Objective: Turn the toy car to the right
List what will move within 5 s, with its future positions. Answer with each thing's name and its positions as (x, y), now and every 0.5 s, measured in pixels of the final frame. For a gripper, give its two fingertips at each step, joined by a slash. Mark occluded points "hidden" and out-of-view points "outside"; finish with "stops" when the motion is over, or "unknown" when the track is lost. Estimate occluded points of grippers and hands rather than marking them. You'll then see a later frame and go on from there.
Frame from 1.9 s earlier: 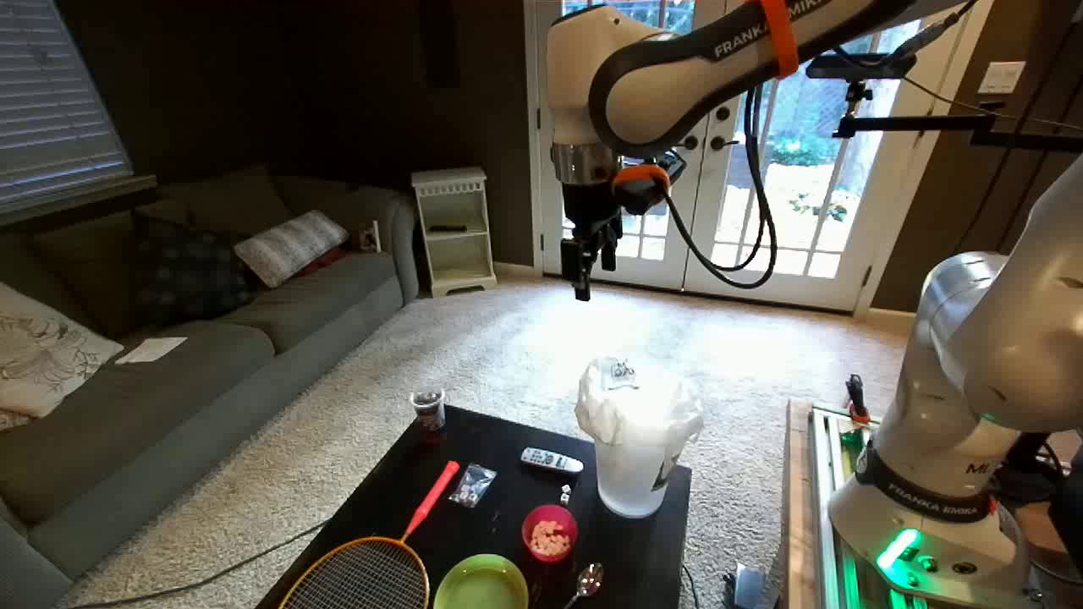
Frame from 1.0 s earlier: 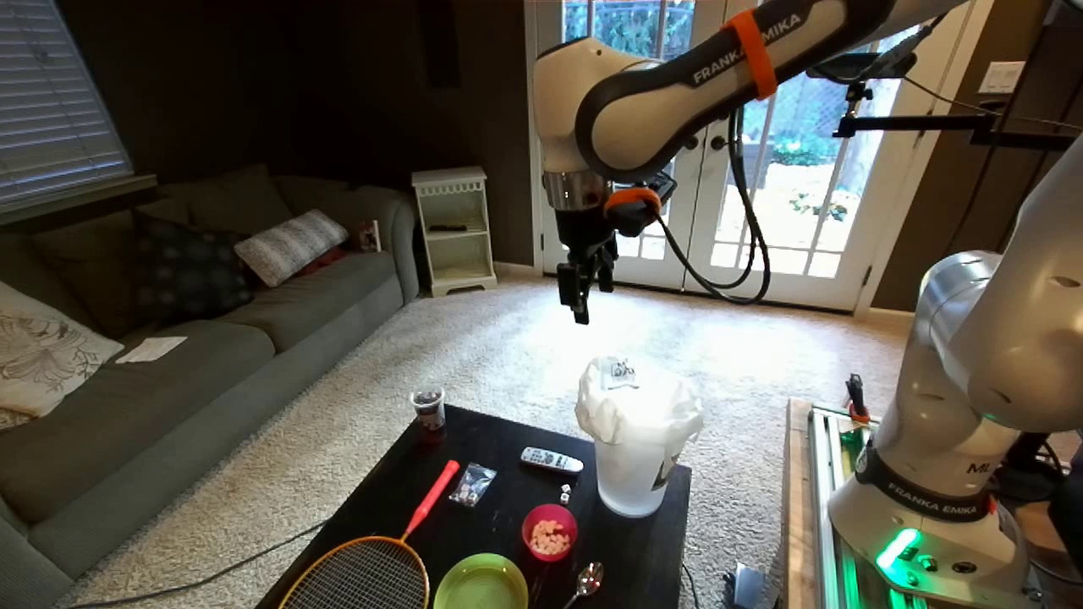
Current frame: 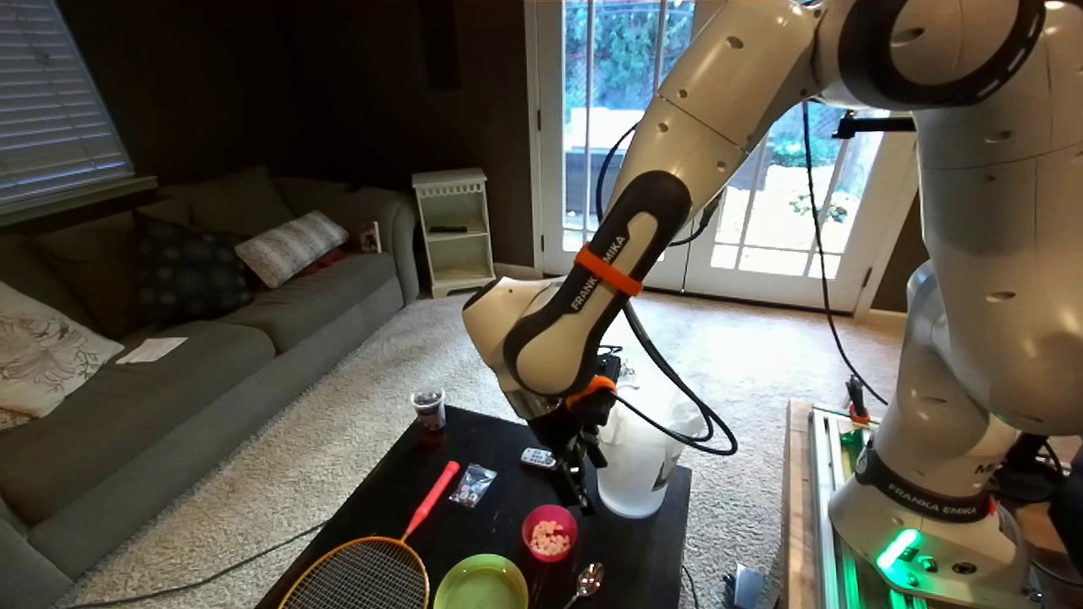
gripper: (601, 463)/(591, 507) (599, 460)/(589, 503) (600, 504)/(594, 553) (597, 558)/outside (585, 576)/outside (581, 576)/outside (591, 586)/outside outside outside outside outside

